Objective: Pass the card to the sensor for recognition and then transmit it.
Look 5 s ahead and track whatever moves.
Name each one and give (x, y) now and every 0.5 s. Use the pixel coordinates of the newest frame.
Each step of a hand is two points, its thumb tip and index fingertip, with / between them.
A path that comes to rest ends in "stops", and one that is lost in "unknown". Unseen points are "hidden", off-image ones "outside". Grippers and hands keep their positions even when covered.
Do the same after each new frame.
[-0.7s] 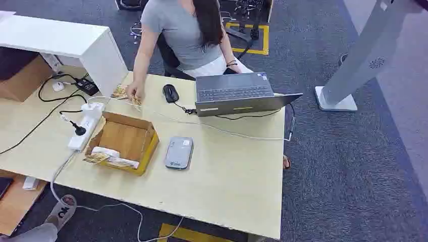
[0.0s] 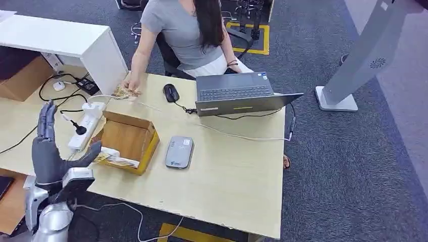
yellow printed card: (129, 93) (116, 87) (108, 84) hidden hidden hidden hidden hidden hidden hidden (146, 76)
robot hand: (100, 144)/(53, 102) (106, 112)/(86, 67) (110, 91)/(106, 52) (109, 86)/(108, 67) (125, 95)/(127, 87) (159, 120)/(163, 113) (174, 136)/(178, 129) (178, 142)/(179, 134) (166, 121)/(168, 113) (151, 97)/(153, 84) (140, 87)/(142, 65)
human hand on the left: (136, 90)/(130, 92) (125, 82)/(116, 83) (126, 76)/(118, 80) (148, 74)/(144, 84) (166, 78)/(165, 90) (174, 86)/(173, 95) (174, 87)/(172, 95) (175, 86)/(171, 94) (172, 82)/(163, 91) (163, 78)/(154, 87) (149, 73)/(145, 82)

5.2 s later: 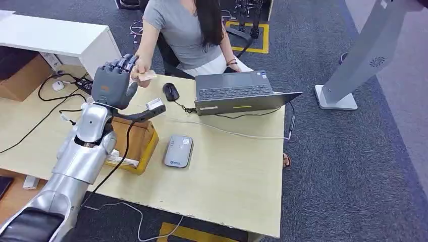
yellow printed card: (146, 76) (151, 99) stops
yellow printed card: hidden hidden (98, 157) hidden hidden hidden hidden hidden (118, 162) (118, 148) (107, 106)
robot hand: (136, 84)/(137, 57) (147, 115)/(138, 75) (136, 166)/(133, 124) (125, 182)/(125, 141) (117, 173)/(113, 132) (117, 172)/(114, 133) (119, 174)/(116, 135) (118, 166)/(120, 149) (115, 160)/(118, 154) (112, 146)/(114, 139) (99, 104)/(101, 96)
human hand on the left: (144, 71)/(142, 80) (146, 91)/(141, 99) (166, 88)/(164, 96) (175, 87)/(174, 95) (177, 85)/(175, 93) (176, 86)/(173, 94) (174, 86)/(169, 93) (171, 84)/(167, 90) (170, 26)/(171, 20) outside (104, 51)/(98, 57)

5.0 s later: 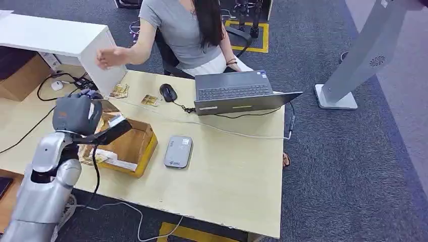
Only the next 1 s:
yellow printed card: (107, 106) (127, 99) (147, 92)
robot hand: (99, 104)/(101, 96) (98, 109)/(89, 86) (98, 114)/(76, 76)
human hand on the left: (104, 51)/(98, 57) (125, 68)/(120, 73) (147, 84)/(141, 88)

